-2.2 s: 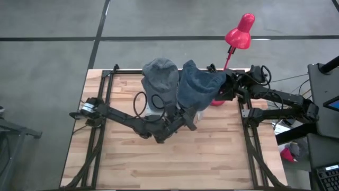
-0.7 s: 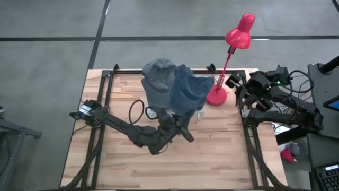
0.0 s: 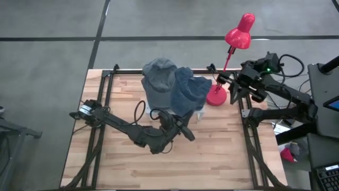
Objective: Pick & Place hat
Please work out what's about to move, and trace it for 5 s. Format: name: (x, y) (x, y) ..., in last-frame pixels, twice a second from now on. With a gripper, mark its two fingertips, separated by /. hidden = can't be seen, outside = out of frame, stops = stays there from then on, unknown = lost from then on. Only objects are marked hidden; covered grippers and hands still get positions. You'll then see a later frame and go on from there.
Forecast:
blue baseball cap: (188, 92) (188, 92) (188, 92) (189, 91) (189, 91) (188, 90) (188, 90) (189, 90) (190, 90) (194, 88) (198, 86)
robot's left gripper: (191, 109)/(191, 109) (190, 110)/(190, 110) (190, 109)/(190, 109) (190, 109)/(190, 109) (191, 109)/(191, 109) (191, 106)/(191, 106) (193, 105)/(193, 106) (192, 105)/(193, 106) (191, 106)/(195, 108) (191, 116)/(195, 120) (189, 125)/(193, 129)
robot's right gripper: (233, 103)/(233, 103) (211, 86)/(211, 86) (212, 86)/(212, 86) (213, 99)/(211, 97) (205, 100)/(202, 94) (201, 100)/(198, 95) (199, 99)/(198, 97) (199, 98)/(199, 98) (199, 97)/(199, 97) (201, 93)/(201, 93) (207, 94)/(207, 94)

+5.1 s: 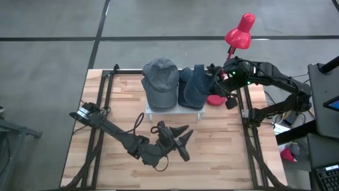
blue baseball cap: (199, 86) (197, 87) (197, 84) (197, 85) (194, 86) (193, 86) (193, 87) (193, 86) (192, 86) (192, 85) (192, 81)
robot's left gripper: (188, 125)/(192, 129) (183, 129)/(188, 134) (175, 130)/(179, 135) (169, 126)/(174, 130) (163, 119)/(168, 123) (151, 112)/(155, 116) (143, 110)/(146, 113) (140, 107)/(144, 111) stops
robot's right gripper: (208, 95)/(208, 95) (207, 95)/(207, 95) (207, 91)/(207, 91) (206, 91)/(206, 90) (203, 91)/(203, 91) (201, 91)/(201, 91) (201, 92)/(201, 92) (202, 96)/(202, 95) (201, 94)/(200, 93) (201, 94)/(201, 94) (201, 86)/(201, 85)

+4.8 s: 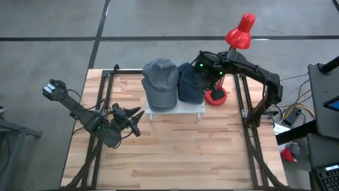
blue baseball cap: (192, 82) (192, 78) (192, 81) (192, 83) (193, 86) (193, 87) (192, 87) (192, 88) (193, 90) stops
dark navy baseball cap: (192, 85) (192, 84) (192, 87) (192, 89) (192, 91) (192, 91) stops
robot's right gripper: (201, 90)/(201, 90) (201, 83)/(201, 83) (201, 86)/(201, 86) (200, 90)/(200, 90) (202, 91)/(200, 88) (199, 92)/(198, 89) (196, 92)/(195, 89) (193, 94)/(192, 91) (191, 95)/(190, 93) stops

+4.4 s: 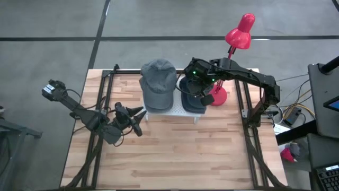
robot's right gripper: (191, 95)/(189, 93) (190, 95)/(189, 93) (188, 94)/(186, 91) (207, 83)/(207, 79) (214, 84)/(214, 80) (218, 91)/(220, 87) (209, 87)/(210, 83) (204, 85)/(205, 81) (202, 83)/(203, 79) (207, 86)/(207, 82) (213, 88)/(214, 84)

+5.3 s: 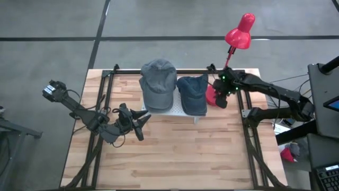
blue baseball cap: (193, 93) (193, 93) (193, 93) (192, 93) (188, 94) (186, 94) (184, 95) stops
dark navy baseball cap: (193, 95) (193, 95) (193, 95) (192, 96) (188, 96) (187, 97) (185, 97) stops
robot's right gripper: (213, 97)/(214, 93) (209, 102)/(210, 98) (206, 101)/(207, 98) (203, 101)/(204, 98) (201, 100)/(202, 97) (201, 101)/(201, 98) (199, 100)/(200, 98) (199, 103)/(199, 101) (200, 105)/(201, 103) (199, 101)/(199, 99) (198, 103)/(198, 100)

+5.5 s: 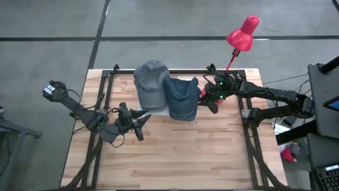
robot's left gripper: (148, 110)/(151, 114) (148, 110)/(151, 114) (148, 110)/(151, 114) (142, 110)/(145, 114) (138, 111)/(141, 115) (139, 111)/(142, 115) (139, 111)/(142, 115) (145, 111)/(147, 115) (142, 105)/(144, 109) (139, 110)/(139, 114) (130, 114)/(129, 118)
robot's right gripper: (198, 105)/(198, 102) (199, 105)/(199, 102) (202, 108)/(202, 105) (210, 108)/(210, 105) (216, 106)/(215, 102) (216, 106)/(216, 102) (216, 106)/(216, 102) (216, 105)/(216, 101) (216, 105)/(216, 100) (215, 102)/(215, 98) (220, 106)/(219, 103)

